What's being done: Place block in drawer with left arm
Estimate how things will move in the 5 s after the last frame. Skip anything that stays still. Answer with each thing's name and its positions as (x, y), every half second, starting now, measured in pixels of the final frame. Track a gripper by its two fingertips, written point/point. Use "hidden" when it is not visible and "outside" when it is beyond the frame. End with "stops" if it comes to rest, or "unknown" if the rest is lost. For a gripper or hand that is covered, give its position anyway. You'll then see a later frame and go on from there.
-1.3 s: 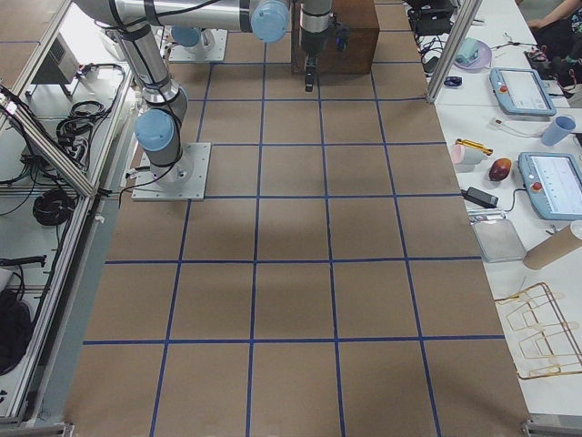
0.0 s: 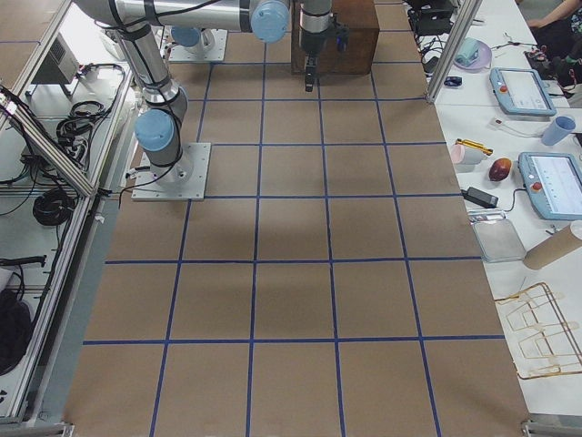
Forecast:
robot's left gripper: outside outside outside outside outside outside outside outside outside outside/(319, 1) (318, 2)/(320, 3)

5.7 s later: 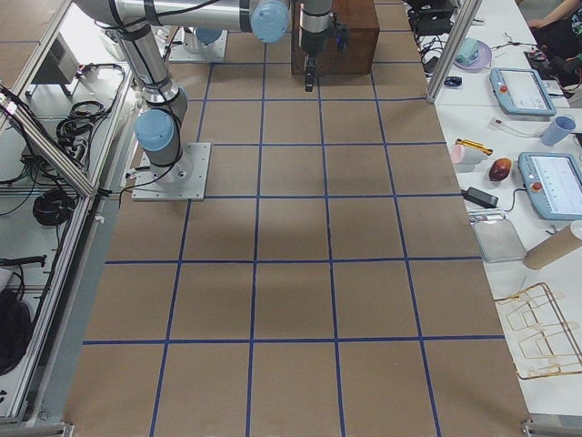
robot's left gripper: (317, 6)/(319, 7) (317, 7)/(319, 8) (318, 5)/(320, 7) (316, 2)/(319, 4) outside/(317, 2) outside outside outside outside outside outside

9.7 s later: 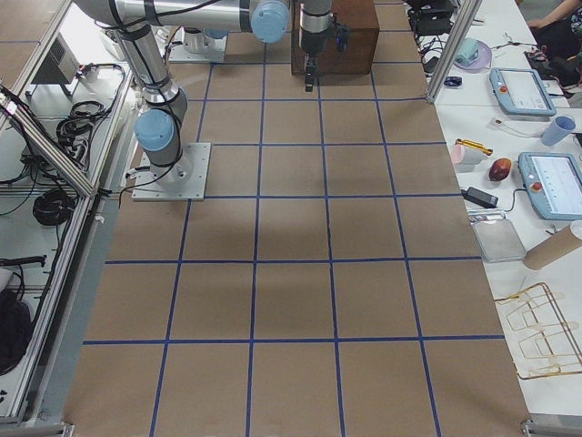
robot's left gripper: outside outside outside outside outside outside outside/(317, 0) outside outside outside outside

